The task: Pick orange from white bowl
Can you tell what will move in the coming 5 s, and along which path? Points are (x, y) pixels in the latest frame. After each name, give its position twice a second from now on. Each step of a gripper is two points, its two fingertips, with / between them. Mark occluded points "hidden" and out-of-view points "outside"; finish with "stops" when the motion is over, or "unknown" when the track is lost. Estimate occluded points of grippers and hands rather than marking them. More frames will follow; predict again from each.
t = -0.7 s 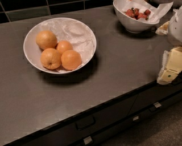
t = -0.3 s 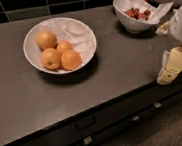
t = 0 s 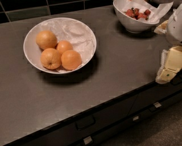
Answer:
robot gripper with yellow fingers: (161, 82)/(156, 31) (144, 75)/(135, 27) (130, 70)/(121, 24) (118, 66)/(110, 22) (106, 61)/(98, 21) (99, 60)/(93, 23) (93, 60)/(88, 24) (91, 60)/(86, 25) (85, 61)/(81, 28) (79, 62)/(76, 32) (75, 64)/(73, 37)

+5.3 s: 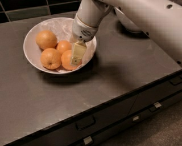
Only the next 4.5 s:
orange: (71, 60) (71, 60) (71, 60) (71, 60) (71, 60) (71, 60) (71, 60) (70, 59) (70, 57) (69, 53)
robot gripper with yellow fingers: (74, 65)/(71, 40) (73, 66)/(72, 42) (73, 67)/(73, 45) (72, 68)/(74, 47) (72, 69)/(74, 48) (71, 69)/(73, 49) (70, 69)/(73, 50) (69, 69)/(72, 49) (69, 67)/(72, 47) (68, 63)/(70, 42)

